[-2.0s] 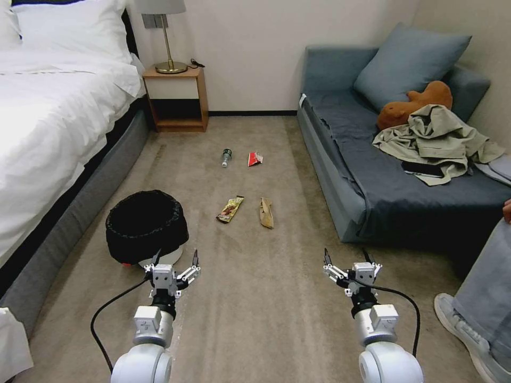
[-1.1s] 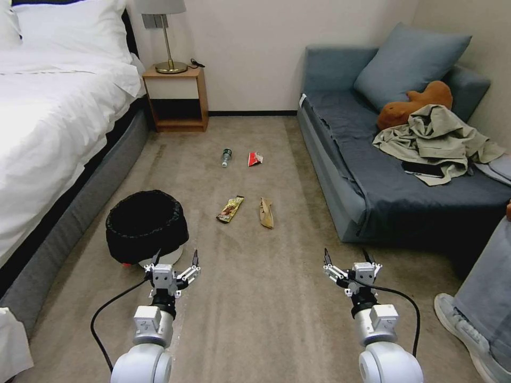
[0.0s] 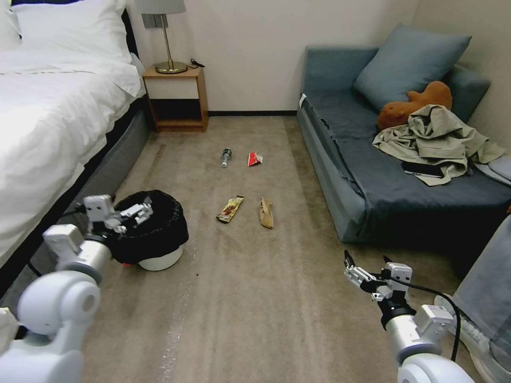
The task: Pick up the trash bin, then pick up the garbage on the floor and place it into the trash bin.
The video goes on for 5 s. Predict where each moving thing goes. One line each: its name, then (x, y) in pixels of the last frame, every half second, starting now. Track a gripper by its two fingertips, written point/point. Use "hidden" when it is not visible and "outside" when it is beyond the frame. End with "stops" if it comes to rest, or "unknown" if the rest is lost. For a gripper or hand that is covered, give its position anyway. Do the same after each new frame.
white trash bin with black liner: (148, 230) (148, 230) (148, 230) (148, 230) (148, 230) (146, 230) (145, 231) (141, 234) (130, 238) (115, 241) (101, 246)
robot's left gripper: (110, 198)/(148, 194) (77, 206)/(115, 196) (68, 206)/(105, 196) (75, 227)/(108, 217) (89, 235)/(120, 226) (94, 241)/(124, 232) (101, 242)/(122, 236) (105, 242)/(109, 241) (95, 232)/(98, 232) (76, 221)/(78, 221) (55, 226)/(58, 225)
robot's right gripper: (384, 260)/(346, 255) (380, 264)/(342, 260) (377, 265)/(341, 261) (369, 268)/(334, 264) (372, 272)/(336, 267) (366, 276)/(331, 273) (363, 277)/(328, 274) (356, 275)/(322, 272) (353, 274)/(319, 271) (348, 273)/(316, 270) (341, 273)/(308, 271)

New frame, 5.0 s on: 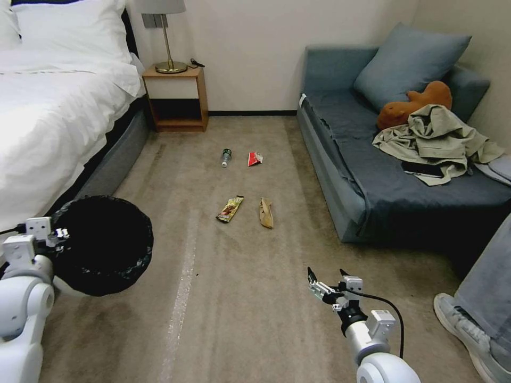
white trash bin with black liner: (101, 246) (91, 255) (93, 254) (92, 253) (91, 252) (90, 252) (90, 251) (86, 252) (87, 252) (90, 251) (97, 248)
brown paper bag: (266, 213) (266, 213) (266, 214) (267, 219) (268, 233) (269, 248) (270, 266) (271, 287) (273, 310) (273, 326) (273, 326)
yellow snack wrapper: (230, 209) (230, 209) (230, 210) (230, 215) (228, 228) (227, 242) (225, 259) (223, 279) (221, 300) (219, 314) (219, 314)
robot's left gripper: (57, 224)/(60, 224) (45, 233)/(48, 233) (46, 231)/(49, 231) (47, 230)/(50, 230) (46, 230)/(49, 230) (45, 229)/(48, 228) (43, 228)/(46, 228) (38, 230)/(42, 230) (40, 231)/(44, 231) (40, 229)/(43, 229) (56, 223)/(59, 223)
robot's right gripper: (342, 273)/(309, 271) (333, 274)/(301, 275) (332, 276)/(300, 277) (332, 279)/(300, 280) (331, 281)/(299, 282) (329, 282)/(298, 283) (329, 283)/(297, 285) (325, 285)/(294, 287) (322, 286)/(291, 289) (313, 285)/(284, 293) (312, 288)/(286, 301)

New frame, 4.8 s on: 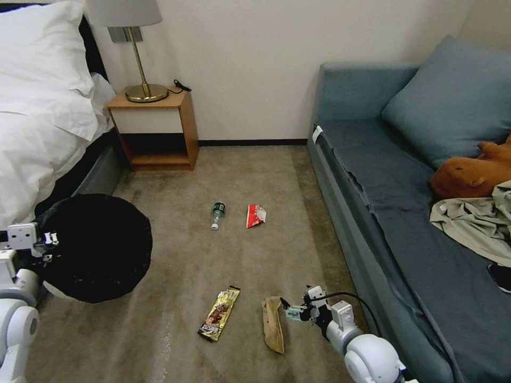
white trash bin with black liner: (94, 248) (102, 249) (110, 250) (117, 251) (117, 252) (117, 252) (118, 253) (122, 254) (129, 257) (133, 259) (134, 259)
brown paper bag: (273, 326) (273, 326) (273, 326) (273, 326) (273, 326) (273, 324) (273, 322) (267, 303) (240, 260) (187, 236) (148, 239)
robot's left gripper: (43, 226)/(46, 226) (73, 224)/(75, 224) (73, 225)/(76, 225) (76, 227)/(79, 226) (75, 228)/(78, 228) (74, 230)/(76, 230) (76, 230)/(78, 230) (80, 232)/(83, 231) (87, 236)/(90, 235) (94, 238)/(96, 238) (96, 238)/(98, 238)
robot's right gripper: (308, 287)/(280, 298) (310, 288)/(287, 302) (298, 289)/(277, 305) (293, 296)/(273, 313) (281, 305)/(262, 324) (279, 316)/(262, 334) (275, 322)/(269, 328) (276, 310)/(275, 310) (245, 259)/(245, 259) (188, 237)/(188, 237) (148, 244)/(148, 244)

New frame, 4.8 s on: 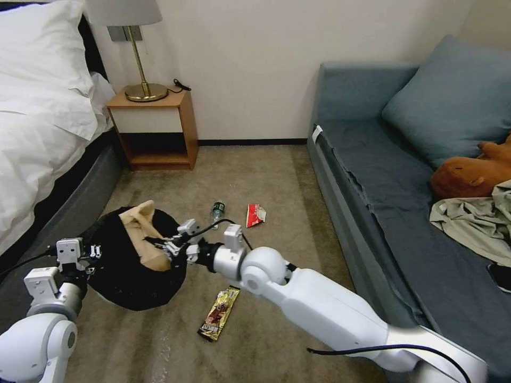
white trash bin with black liner: (134, 259) (134, 259) (132, 259) (127, 258) (122, 257) (120, 256) (118, 255) (114, 254) stops
brown paper bag: (146, 236) (150, 243) (147, 253) (136, 268) (130, 271) (129, 270) (127, 269) (123, 268) stops
robot's left gripper: (96, 237)/(98, 237) (92, 239)/(95, 239) (94, 239)/(97, 239) (86, 240)/(89, 239) (77, 241)/(80, 240) (73, 239)/(76, 239) (72, 240)/(75, 240) (64, 239)/(67, 238) stops
robot's right gripper: (150, 241)/(150, 241) (164, 245)/(157, 251) (175, 240)/(154, 257) (211, 230)/(187, 247) (246, 254)/(224, 269) (249, 282)/(227, 295) (245, 293)/(223, 306) (241, 297)/(219, 310) (240, 302)/(219, 315) (233, 305)/(212, 320) (237, 302)/(216, 317)

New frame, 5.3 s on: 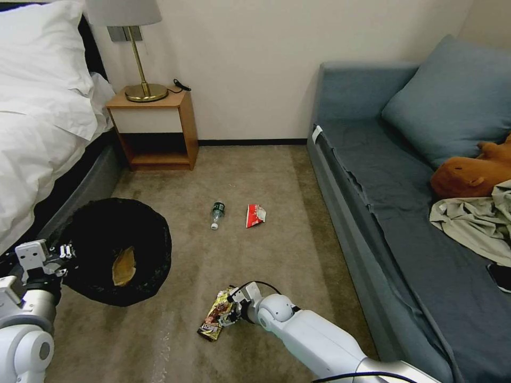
white trash bin with black liner: (113, 252) (113, 251) (111, 251) (111, 252) (112, 252) (108, 250) (107, 250) (114, 251) (119, 253) (113, 252) (98, 253)
brown paper bag: (124, 266) (122, 266) (121, 266) (121, 266) (122, 266) (119, 265) (119, 265) (127, 265) (132, 266) (125, 266) (109, 268)
yellow snack wrapper: (219, 314) (218, 314) (214, 314) (213, 313) (216, 300) (214, 263) (191, 224) (158, 216) (140, 234) (131, 239) (114, 240)
robot's left gripper: (66, 236)/(69, 236) (64, 236)/(67, 235) (62, 236)/(65, 236) (60, 237)/(63, 237) (63, 237)/(66, 237) (56, 235)/(59, 234) (55, 238)/(58, 237) (74, 241)/(76, 240) (74, 242)/(77, 241) (67, 241)/(70, 240) (43, 240)/(46, 239)
robot's right gripper: (238, 305)/(217, 319) (235, 307)/(214, 322) (228, 314)/(217, 323) (222, 320)/(222, 320) (225, 306)/(225, 306) (223, 257)/(223, 258) (205, 222)/(205, 222) (151, 222)/(151, 223) (166, 227)/(158, 236) (186, 206)/(161, 224) (243, 196)/(217, 205)

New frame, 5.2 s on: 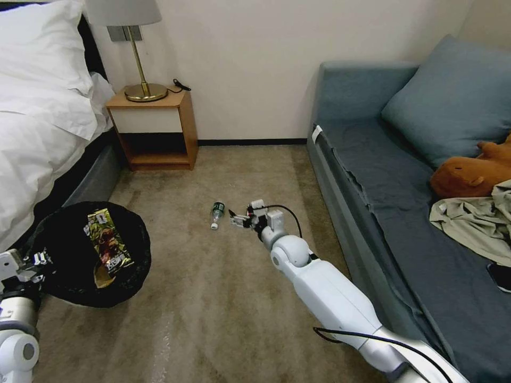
robot's left gripper: (40, 245)/(43, 244) (45, 249)/(48, 248) (36, 254)/(39, 253) (36, 253)/(38, 252) (35, 254)/(38, 253) (31, 254)/(34, 253) (34, 254)/(36, 253) (34, 253)/(37, 252) (40, 249)/(43, 248) (40, 249)/(43, 248) (45, 249)/(48, 249)
robot's right gripper: (256, 205)/(230, 212) (260, 225)/(236, 231) (254, 228)/(231, 235) (257, 230)/(234, 237) (257, 233)/(234, 241) (255, 236)/(232, 245) (253, 243)/(230, 253) (258, 246)/(236, 257) (260, 269)/(237, 282) (265, 297)/(242, 312) (268, 303)/(244, 316)

